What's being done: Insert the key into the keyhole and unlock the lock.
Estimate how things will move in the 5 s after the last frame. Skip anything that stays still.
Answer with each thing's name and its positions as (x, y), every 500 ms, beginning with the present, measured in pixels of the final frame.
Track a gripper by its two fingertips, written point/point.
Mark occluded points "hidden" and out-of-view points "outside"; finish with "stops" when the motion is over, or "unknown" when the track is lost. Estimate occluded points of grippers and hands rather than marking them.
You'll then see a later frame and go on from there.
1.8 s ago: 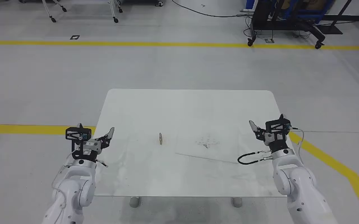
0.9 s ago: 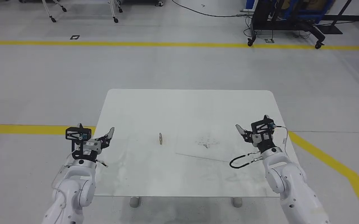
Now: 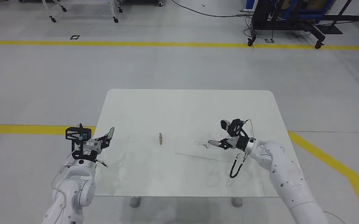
small silver key: (206, 146) (206, 146) (206, 146) (206, 146) (206, 145) (205, 145) (205, 145) (205, 145) (205, 144) (205, 141) (208, 132)
robot's left gripper: (82, 125)/(118, 129) (82, 125)/(118, 129) (82, 125)/(118, 129) (82, 125)/(118, 129) (82, 125)/(118, 129) (86, 124)/(121, 129) (165, 117)/(187, 144) (173, 121)/(187, 146) (175, 124)/(186, 149) (174, 125)/(186, 150) (174, 116)/(190, 140)
robot's right gripper: (208, 143)/(222, 122) (205, 151)/(210, 132) (202, 147)/(203, 143) (203, 145)/(203, 145) (202, 144)/(202, 144) (202, 144)/(202, 143) (202, 144)/(202, 143) (202, 144)/(202, 143) (202, 144)/(202, 143) (203, 138)/(203, 138) (218, 125)/(218, 125)

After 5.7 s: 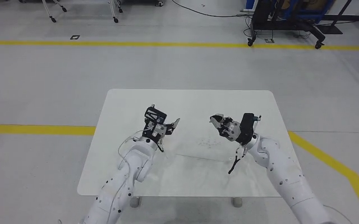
small silver key: (211, 120) (205, 117) (198, 113) (191, 110) (185, 113) (183, 115) (183, 116) (183, 116) (181, 116) stops
robot's left gripper: (154, 106)/(183, 122) (138, 107)/(167, 115) (157, 111)/(170, 119) (179, 118)/(179, 124) (179, 116)/(180, 120) (180, 117)/(181, 119) (181, 118)/(181, 118) (180, 117)/(180, 118) (180, 117)/(181, 118) (180, 118)/(181, 118) (177, 115)/(177, 115)
robot's right gripper: (210, 118)/(210, 117) (209, 107)/(209, 107) (203, 105)/(203, 105) (193, 104)/(193, 103) (187, 107)/(187, 107) (184, 109)/(184, 109) (184, 109)/(184, 109) (185, 109)/(185, 109) (183, 109)/(183, 109) (182, 110)/(182, 110) (181, 112)/(181, 112)

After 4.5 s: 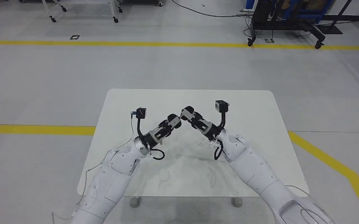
small silver key: (181, 116) (179, 115) (179, 116) (179, 117) (180, 117) (179, 115) (181, 117) (185, 124) (189, 130) (191, 132) (193, 133)
robot's left gripper: (180, 118)/(181, 118) (177, 115)/(177, 115) (175, 114)/(177, 116) (177, 115)/(177, 116) (178, 115)/(178, 115) (176, 114)/(176, 114) (177, 114)/(177, 114) (182, 125)/(182, 125) (187, 130)/(187, 130) (189, 132)/(189, 132) (186, 127)/(191, 136)
robot's right gripper: (182, 110)/(182, 110) (181, 112)/(181, 112) (181, 113)/(181, 113) (180, 114)/(180, 114) (180, 114)/(180, 114) (184, 117)/(182, 112) (189, 120)/(189, 111) (197, 137)/(197, 121) (191, 137)/(191, 128) (191, 132)/(191, 132) (198, 129)/(198, 129)

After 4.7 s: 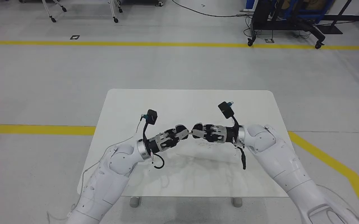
small silver key: (192, 133) (194, 132) (196, 131) (196, 130) (196, 130) (196, 130) (196, 130) (196, 130) (196, 130) (195, 128) (190, 114)
brass padlock: hidden hidden (160, 139) (160, 139) (161, 139) (162, 138) (163, 138) (164, 137) (168, 135) (177, 131) (182, 122)
robot's left gripper: (189, 131)/(189, 131) (183, 126)/(189, 140) (153, 127)/(178, 141) (149, 135)/(173, 144) (159, 136)/(166, 138) (163, 137)/(164, 138) (153, 133)/(174, 141) (163, 135)/(166, 137) (171, 132)/(171, 132) (177, 131)/(177, 131) (184, 122)/(185, 122)
robot's right gripper: (191, 132)/(191, 132) (198, 129)/(198, 129) (198, 129)/(198, 129) (198, 129)/(198, 129) (198, 129)/(198, 129) (198, 129)/(198, 129) (198, 129)/(198, 129) (198, 129)/(198, 129) (198, 129)/(198, 129) (197, 129)/(197, 128) (192, 114)/(192, 114)

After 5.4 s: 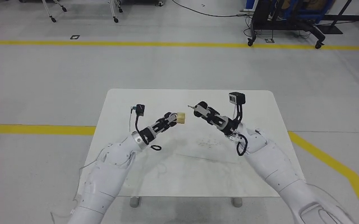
small silver key: (192, 108) (185, 99) (176, 104) (179, 104) (181, 104) (183, 104) (178, 113) (180, 118) (182, 122) stops
brass padlock: (178, 118) (179, 120) (173, 117) (172, 119) (171, 122) (171, 124) (174, 128) (173, 125) stops
robot's left gripper: (177, 115)/(177, 115) (177, 118)/(176, 118) (173, 114)/(173, 114) (171, 114)/(171, 114) (173, 119)/(173, 118) (174, 118)/(174, 118) (177, 123)/(177, 123) (177, 121)/(177, 120) (174, 117)/(173, 116) stops
robot's right gripper: (195, 106)/(195, 106) (187, 98)/(187, 98) (179, 103)/(178, 103) (184, 100)/(184, 100) (183, 103)/(183, 103) (186, 103)/(186, 103) (180, 111)/(180, 111) (187, 119)/(187, 119) (184, 121)/(184, 121) stops

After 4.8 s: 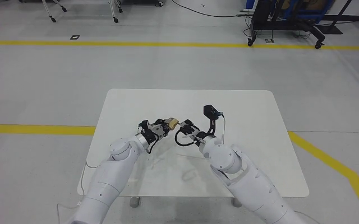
robot's right gripper: (182, 123)/(182, 123) (180, 123)/(181, 124) (181, 124)/(181, 124) (181, 123)/(181, 123) (178, 125)/(178, 125) (176, 126)/(176, 126) (176, 125)/(176, 125) (177, 129)/(177, 129) (177, 128)/(177, 128) (178, 128)/(178, 128) (176, 123)/(182, 130)

